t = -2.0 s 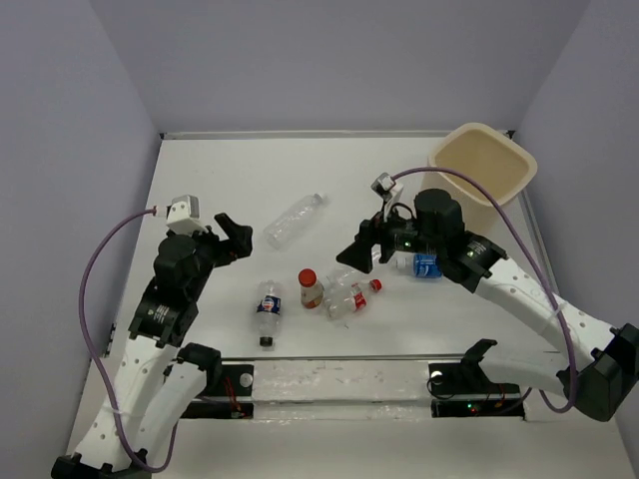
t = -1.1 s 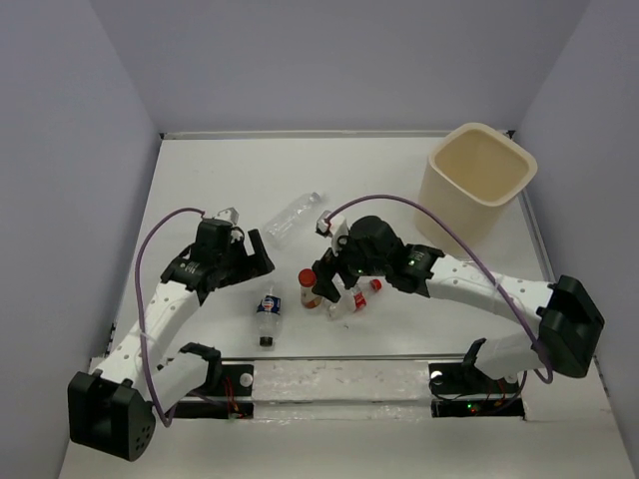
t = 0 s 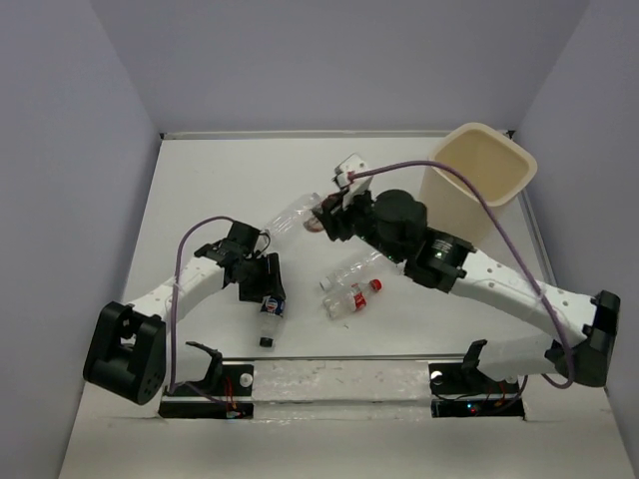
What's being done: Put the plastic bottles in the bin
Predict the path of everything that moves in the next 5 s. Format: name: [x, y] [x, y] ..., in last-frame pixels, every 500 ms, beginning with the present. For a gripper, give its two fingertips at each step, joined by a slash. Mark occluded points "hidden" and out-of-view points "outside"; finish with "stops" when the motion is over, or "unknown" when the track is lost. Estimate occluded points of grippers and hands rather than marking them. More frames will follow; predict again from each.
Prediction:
small orange-capped bottle: [321, 215] [489, 131] [478, 159] hidden hidden hidden hidden hidden hidden hidden hidden
Pepsi bottle with black cap: [272, 312] [279, 295] [321, 217] [404, 147] [461, 122] hidden hidden hidden hidden hidden hidden
clear unlabelled bottle: [359, 265] [359, 265] [359, 265] [359, 265] [359, 265] [359, 265] [359, 265] [359, 265] [358, 265] [347, 257] [337, 239]
robot's left gripper: [264, 301]/[284, 297] [271, 283]/[291, 280] [305, 207]/[325, 205] [397, 118]/[418, 117] [459, 100]/[475, 98] [460, 110]/[484, 115] [357, 184]/[385, 200] [342, 245]/[370, 263] [345, 256]/[369, 272] [340, 248]/[357, 257] [329, 227]/[348, 233]
robot's right gripper: [314, 207]/[330, 195] [492, 114]/[515, 118] [465, 138]/[503, 148] [516, 158]/[516, 158] [480, 186]/[480, 186] [456, 188]/[456, 188] [433, 191]/[434, 191] [391, 231]/[397, 224] [384, 262]/[399, 257] [376, 286]/[392, 292] [349, 292]/[369, 301]

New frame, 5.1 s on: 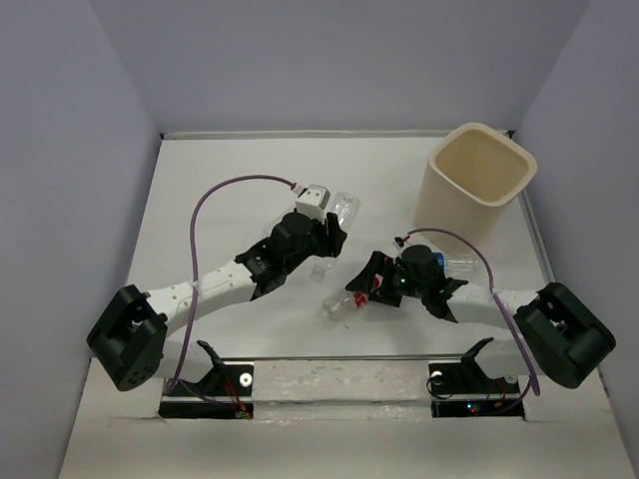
clear unlabelled bottle: [335, 236] [328, 239] [321, 241] [321, 242] [322, 236] [329, 226] [383, 178] [452, 120] [492, 119] hidden [465, 171]
small bottle with red cap and label: [351, 299] [353, 299] [355, 299] [358, 295] [399, 225] [466, 142] hidden hidden hidden hidden hidden
robot's left gripper: [326, 229]/[345, 234] [315, 234]/[334, 239] [310, 234]/[329, 239] [309, 235]/[328, 239] [310, 234]/[329, 238] [318, 221]/[337, 226] [359, 178]/[377, 183] [441, 114]/[461, 123] [479, 119]/[498, 130] [464, 121]/[495, 144] [296, 174]/[333, 180]
robot's right gripper: [346, 286]/[366, 296] [334, 272]/[356, 279] [341, 296]/[369, 292] [346, 315]/[373, 302] [356, 277]/[369, 271] [459, 149]/[479, 154] [472, 145]/[508, 159] [508, 199]/[508, 199] [462, 224]/[462, 224] [448, 228]/[448, 228] [426, 233]/[426, 233]

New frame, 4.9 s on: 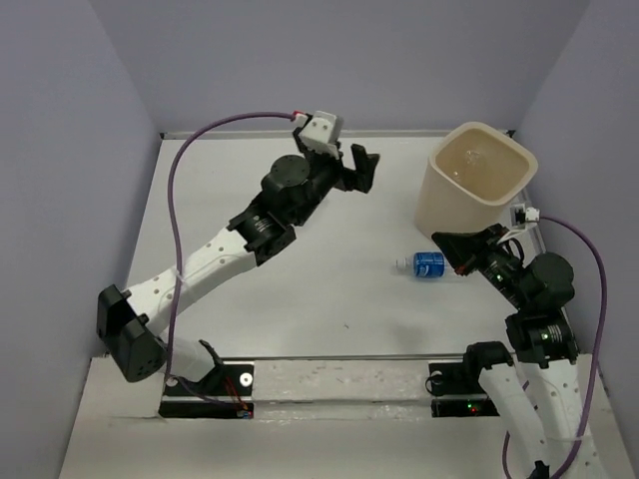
clear bottle with white cap: hidden [295, 220] [293, 218] [297, 203] [310, 206] [321, 231] [319, 228] [309, 218] [303, 215] [319, 202] [378, 139]
blue-labelled bottle: [439, 265] [439, 265] [439, 265] [439, 265] [439, 265] [439, 265] [439, 265] [420, 271] [421, 203] [490, 140] hidden
robot's left gripper: [342, 144]/[380, 156] [278, 208]/[310, 217] [272, 209]/[299, 220] [286, 208]/[307, 214] [301, 210]/[324, 220] [313, 233]/[333, 246] [312, 230]/[333, 244] [300, 222]/[322, 234] [293, 217]/[316, 227] [311, 208]/[333, 218] [371, 147]/[393, 159]
robot's right gripper: [432, 232]/[432, 232] [410, 238]/[423, 231] [401, 249]/[420, 244] [408, 260]/[430, 266] [431, 261]/[452, 282] [438, 254]/[455, 281] [438, 250]/[452, 276] [418, 259]/[427, 272] [412, 198]/[426, 204] [499, 114]/[522, 123] [477, 133]/[515, 144]

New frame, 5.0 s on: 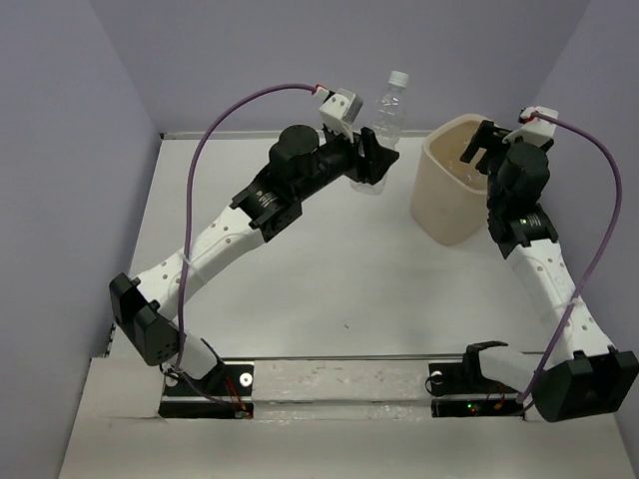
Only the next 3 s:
clear unlabelled bottle: [466, 171] hidden hidden hidden hidden [492, 178] [492, 178]
clear bottle with white cap: [381, 135] [451, 115] [481, 114] [482, 126] [471, 150] [466, 160] [466, 160]
robot's left gripper: [376, 143]/[398, 154] [447, 118]/[468, 133] [476, 116]/[493, 131] [474, 127]/[493, 144] [470, 131]/[493, 151] [423, 81]/[458, 107] [301, 183]/[336, 196]
robot's right gripper: [480, 134]/[515, 145] [500, 142]/[535, 151] [476, 120]/[516, 127] [483, 119]/[523, 126] [474, 133]/[510, 136] [547, 173]/[547, 173] [525, 210]/[561, 202]

